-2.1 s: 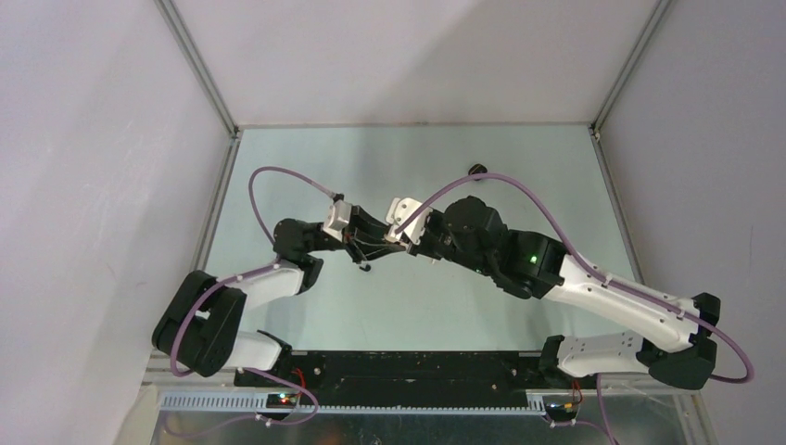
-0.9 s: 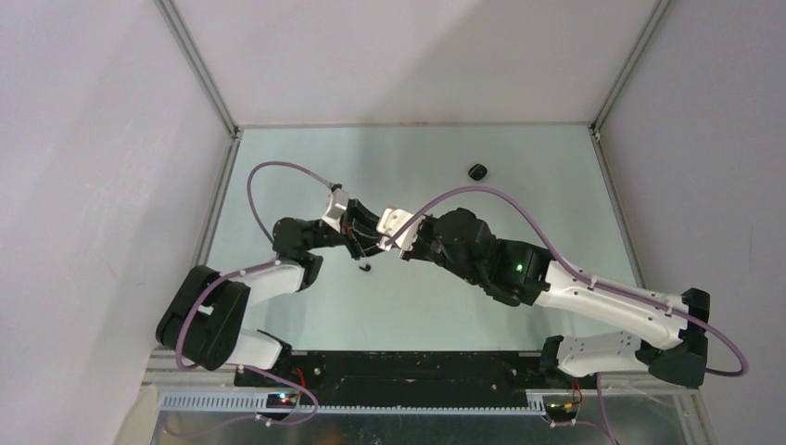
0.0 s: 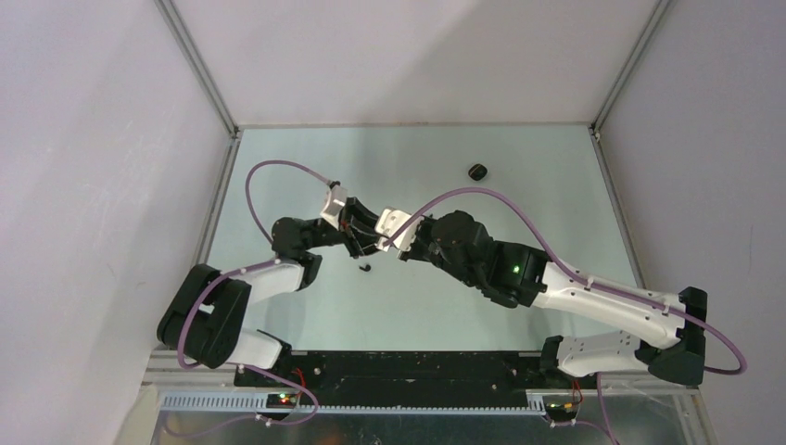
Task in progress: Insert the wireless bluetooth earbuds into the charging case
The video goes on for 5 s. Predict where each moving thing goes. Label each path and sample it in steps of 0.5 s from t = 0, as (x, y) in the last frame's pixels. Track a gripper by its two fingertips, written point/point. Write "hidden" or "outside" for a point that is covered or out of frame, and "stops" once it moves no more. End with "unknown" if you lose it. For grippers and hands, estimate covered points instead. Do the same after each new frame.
white charging case: (387, 231) (384, 224) (387, 218) (390, 221) (392, 226) (393, 232) (392, 234) (367, 223) (357, 232) stops
robot's left gripper: (402, 230)/(402, 237) (400, 226)/(400, 233) (400, 224)/(400, 230) (400, 225)/(400, 232) (399, 233)/(398, 240) (400, 239)/(399, 247) (399, 243)/(397, 251) (368, 218)/(368, 227) (363, 241)/(363, 250) stops
robot's right gripper: (403, 223)/(405, 220) (401, 221)/(402, 218) (393, 237)/(403, 215) (417, 222)/(434, 191) (419, 223)/(431, 202) (400, 234)/(409, 216) (412, 217)/(425, 197) (428, 208)/(442, 193) (433, 226)/(441, 215) (439, 246)/(444, 234) (432, 259)/(435, 247)

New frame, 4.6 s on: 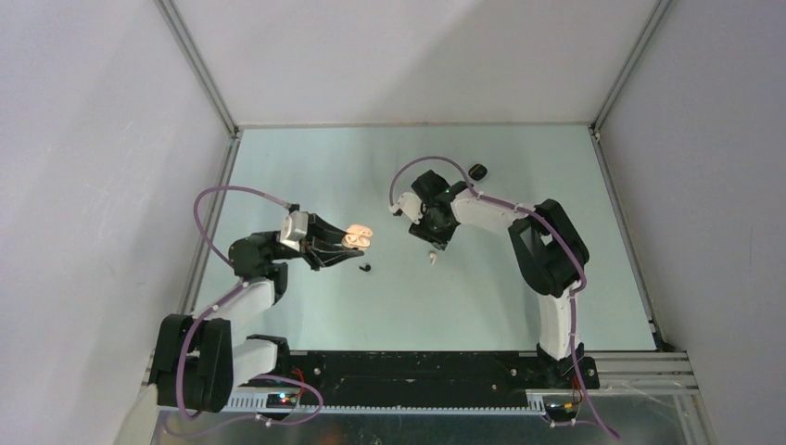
white earbud: (432, 257) (427, 269) (426, 273) (420, 272) (413, 270) stops
robot's right gripper: (438, 247)/(443, 236) (431, 263)/(434, 251) (433, 272)/(435, 261) (427, 279)/(428, 271) (419, 269)/(420, 268) (422, 269)/(425, 262) (414, 264)/(419, 254) (408, 265)/(413, 259) (407, 264)/(412, 259) stops

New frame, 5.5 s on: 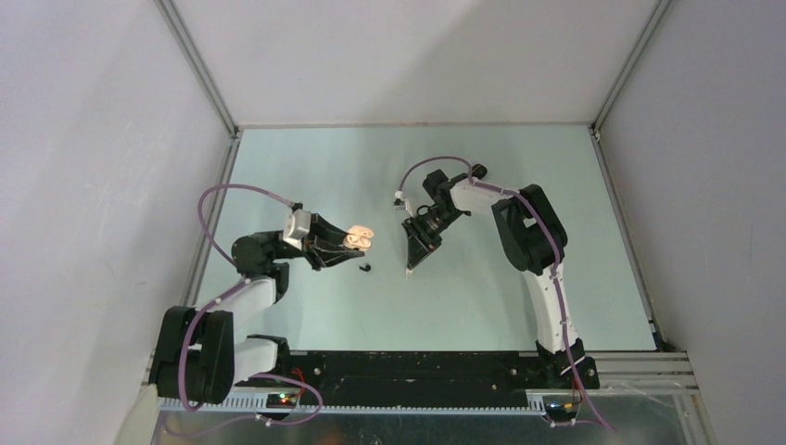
white earbud: (408, 270) (408, 271) (408, 272) (408, 273) (408, 275) (407, 277) (416, 277) (439, 281) (504, 299) (508, 305) (508, 305)
robot's right gripper: (409, 268)/(412, 265) (405, 267)/(410, 265) (405, 268)/(408, 266) (406, 270)/(408, 268) (405, 271)/(407, 269) (403, 273)/(406, 270) (401, 276)/(404, 273) (402, 276)/(402, 276) (421, 255)/(427, 250) (500, 285)/(507, 271) (516, 306)/(522, 289)

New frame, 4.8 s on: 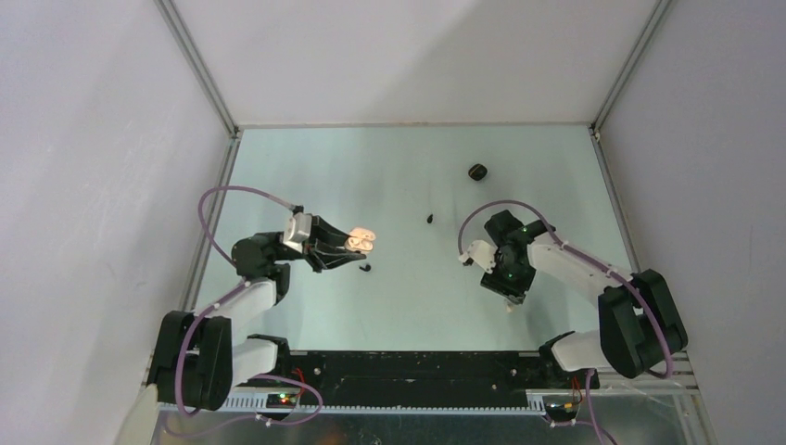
white earbud: (508, 305) hidden hidden (435, 250) (435, 250) (435, 251) (435, 253) (428, 247) (436, 247) hidden (438, 243)
robot's right gripper: (515, 301)/(522, 285) (519, 316)/(522, 304) (488, 291)/(489, 289) (434, 227)/(435, 225) (434, 242)/(437, 238) (439, 249)/(445, 246) (434, 254)/(440, 251) (432, 252)/(434, 250) (438, 249)/(440, 246) (436, 245)/(443, 229) (447, 232)/(453, 226)

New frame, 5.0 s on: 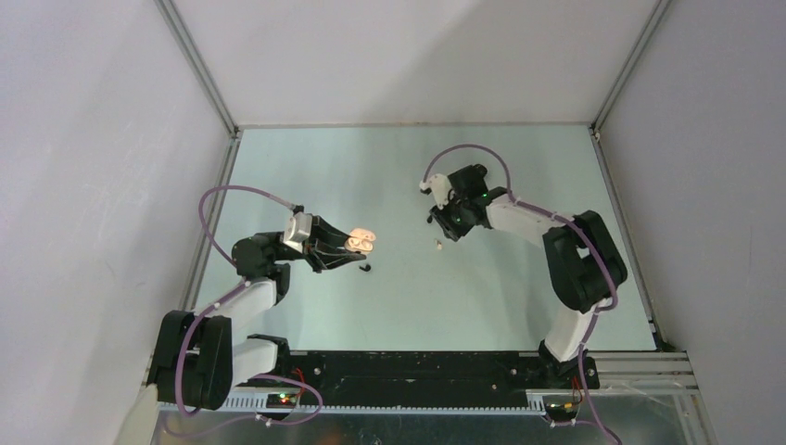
white earbud: (438, 243) (438, 247) (424, 264) (422, 268) (420, 270) (420, 271) (419, 271) (419, 272) (419, 272) (415, 277) (415, 278)
robot's right gripper: (446, 235)/(452, 228) (440, 243)/(445, 235) (428, 260)/(431, 251) (425, 272)/(428, 263) (423, 272)/(427, 264) (415, 275)/(417, 266) (415, 265)/(419, 258) (421, 254)/(425, 246) (417, 267)/(421, 259) (413, 273)/(416, 265) (408, 274)/(408, 264)

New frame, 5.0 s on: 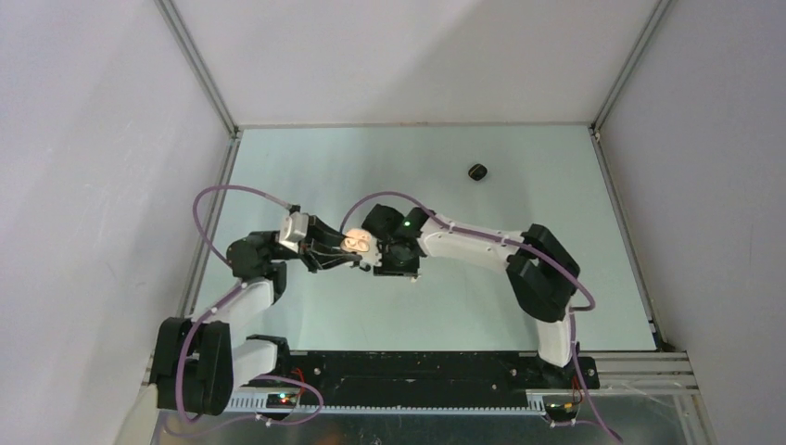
white charging case: (356, 241) (350, 244) (345, 243) (338, 239) (330, 243) (333, 254) (333, 254) (333, 255) (333, 256) (341, 252) (371, 241)
white earbud: (415, 278) (415, 278) (415, 278) (415, 278) (415, 278) (415, 278) (415, 278) hidden (443, 245) (456, 236) (457, 235)
robot's left gripper: (362, 246)/(361, 254) (354, 243)/(354, 252) (353, 244)/(353, 253) (346, 239)/(346, 247) (337, 248)/(338, 255) (339, 255)/(340, 262) (339, 255)/(340, 262) (338, 255)/(339, 262) (338, 255)/(339, 263) (347, 252)/(348, 260) (376, 235)/(377, 243)
robot's right gripper: (407, 274)/(407, 263) (415, 275)/(413, 265) (419, 275)/(416, 265) (422, 262)/(421, 248) (404, 243)/(410, 226) (407, 277)/(408, 262) (407, 284)/(407, 272) (422, 271)/(422, 264) (438, 249)/(440, 243) (454, 239)/(460, 232) (442, 219)/(454, 206)

